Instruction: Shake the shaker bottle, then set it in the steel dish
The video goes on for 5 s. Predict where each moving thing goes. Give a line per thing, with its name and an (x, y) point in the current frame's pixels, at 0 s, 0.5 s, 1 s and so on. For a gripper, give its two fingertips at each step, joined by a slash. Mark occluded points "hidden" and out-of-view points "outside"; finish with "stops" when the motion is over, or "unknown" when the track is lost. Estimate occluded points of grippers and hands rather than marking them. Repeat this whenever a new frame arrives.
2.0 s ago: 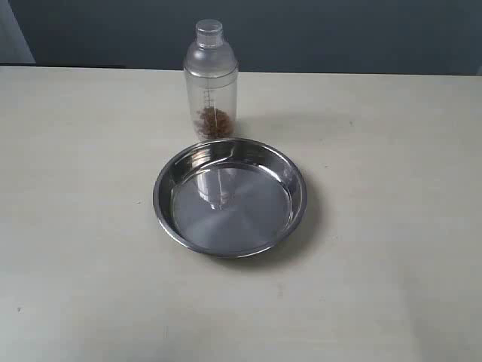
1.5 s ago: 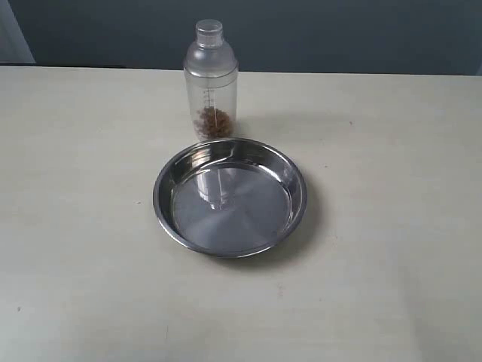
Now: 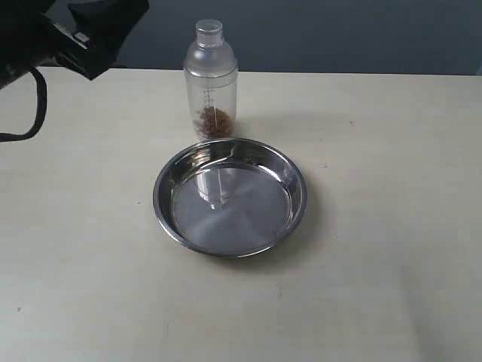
clear plastic shaker bottle: (212, 81) (212, 81) (212, 81) (212, 81) (212, 81) (212, 81) (212, 81) (212, 81) (210, 79) (205, 76) (196, 71)
robot's left gripper: outside (121, 21)/(173, 38) (165, 47)/(208, 70) (186, 20)/(228, 49) (194, 20)/(237, 45) (202, 51)/(240, 73) (210, 64)/(247, 87) (207, 67)/(245, 91) (209, 66)/(241, 86) (207, 66)/(240, 82) (200, 6)/(237, 27)

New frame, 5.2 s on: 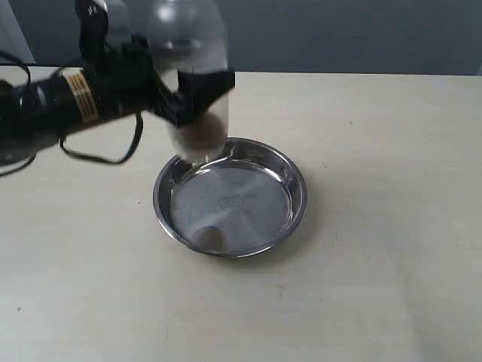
clear plastic shaker bottle: (192, 69) (196, 83) (203, 97) (210, 112) (209, 97) (211, 78) (225, 107) (222, 105) (206, 82) (213, 108) (217, 106)
robot's left gripper: (200, 41)/(236, 67) (202, 51)/(245, 77) (212, 76)/(258, 98) (230, 66)/(278, 98) (201, 66)/(253, 86) (221, 66)/(272, 93) (219, 79)/(269, 104) (223, 46)/(278, 75) (212, 99)/(262, 122) (213, 58)/(267, 82) (196, 65)/(251, 90)

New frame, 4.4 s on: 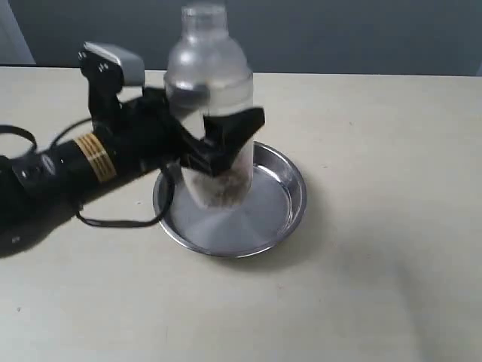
clear plastic shaker bottle: (212, 109) (216, 106) (220, 104) (224, 101) (214, 74) (217, 78) (215, 60) (212, 86) (227, 69) (208, 125) (211, 58)
robot's left gripper: (214, 87)/(263, 108) (197, 82)/(250, 101) (204, 77)/(256, 102) (223, 81)/(275, 114) (212, 87)/(266, 106) (225, 86)/(278, 112) (208, 41)/(266, 61) (212, 53)/(269, 80) (223, 33)/(281, 57) (204, 70)/(257, 83) (198, 118)/(247, 141)

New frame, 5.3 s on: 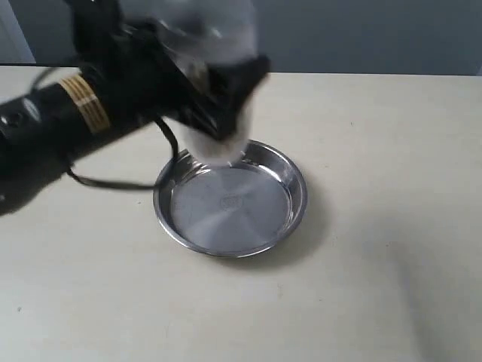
clear plastic shaker bottle: (209, 63) (180, 87) (190, 91) (200, 94) (212, 76) (223, 63) (227, 81) (223, 100) (224, 116) (222, 126) (223, 136)
robot's left gripper: (209, 25)/(267, 57) (179, 74)/(235, 81) (183, 20)/(247, 33) (196, 14)/(260, 37) (210, 106)/(261, 123) (226, 135)/(271, 154) (227, 63)/(279, 85) (219, 81)/(269, 102) (229, 100)/(276, 122) (218, 104)/(264, 124) (209, 123)/(254, 139)

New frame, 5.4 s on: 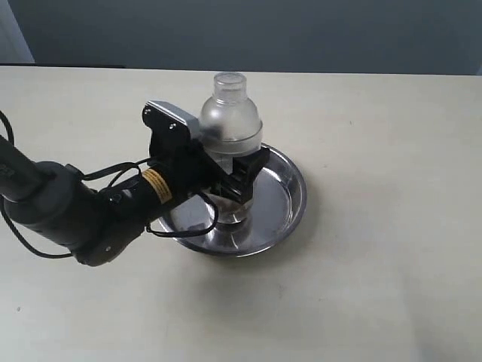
robot's left gripper: (226, 127)/(269, 149) (226, 124)/(270, 147) (225, 120)/(270, 146) (225, 118)/(271, 143) (227, 124)/(272, 149) (230, 119)/(279, 152) (218, 92)/(274, 124) (213, 23)/(272, 58) outside outside outside

